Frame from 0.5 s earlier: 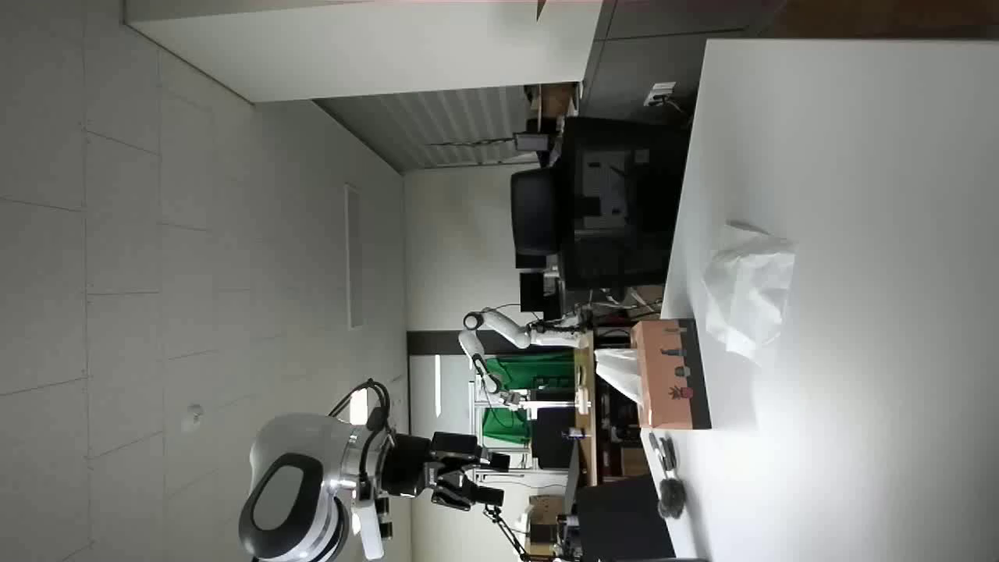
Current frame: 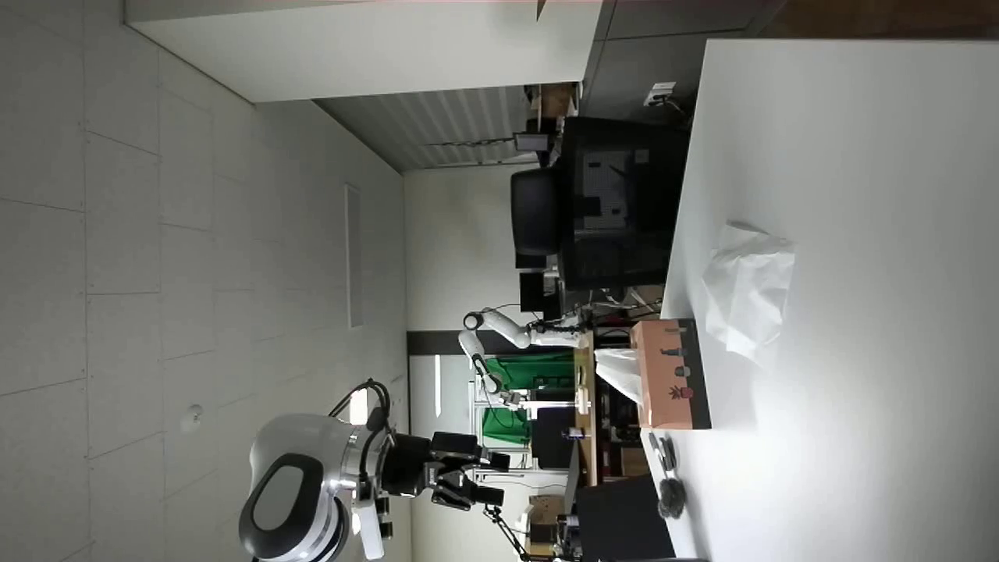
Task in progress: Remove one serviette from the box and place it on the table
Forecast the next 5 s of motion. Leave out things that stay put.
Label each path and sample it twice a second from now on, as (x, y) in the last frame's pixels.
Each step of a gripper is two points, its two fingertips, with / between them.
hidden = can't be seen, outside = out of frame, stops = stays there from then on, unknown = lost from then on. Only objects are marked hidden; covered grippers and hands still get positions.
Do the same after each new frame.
white serviette: (623, 373) (623, 373) (623, 373) (623, 373) (623, 373) (623, 373) (623, 373) (623, 373) (626, 373) (616, 364) (590, 343)
black robot gripper: (503, 498)/(509, 462) (514, 449)/(517, 415) (525, 400)/(524, 368) (538, 376)/(535, 349) (545, 376)/(542, 350) (558, 374)/(554, 359) (586, 369)/(581, 376) (611, 364)/(604, 376) (626, 365)/(623, 368) (606, 358)/(604, 360) (564, 335)/(562, 339)

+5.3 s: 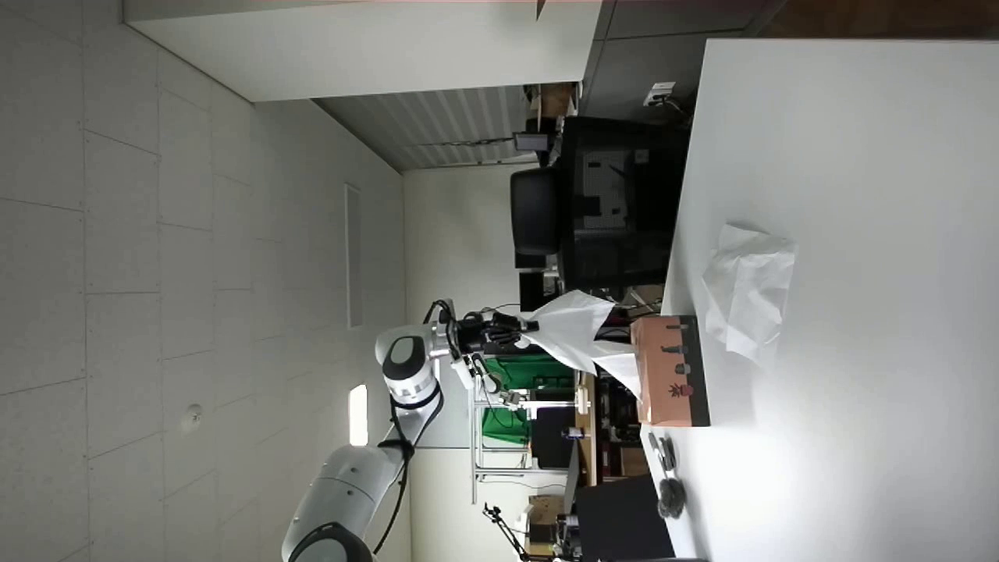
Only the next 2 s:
white serviette: (574, 331) (616, 305) (679, 297) (699, 295) (718, 293)
black robot gripper: (539, 325)/(537, 328) (576, 296)/(575, 299) (629, 287)/(627, 292) (649, 286)/(648, 298) (668, 285)/(669, 305)

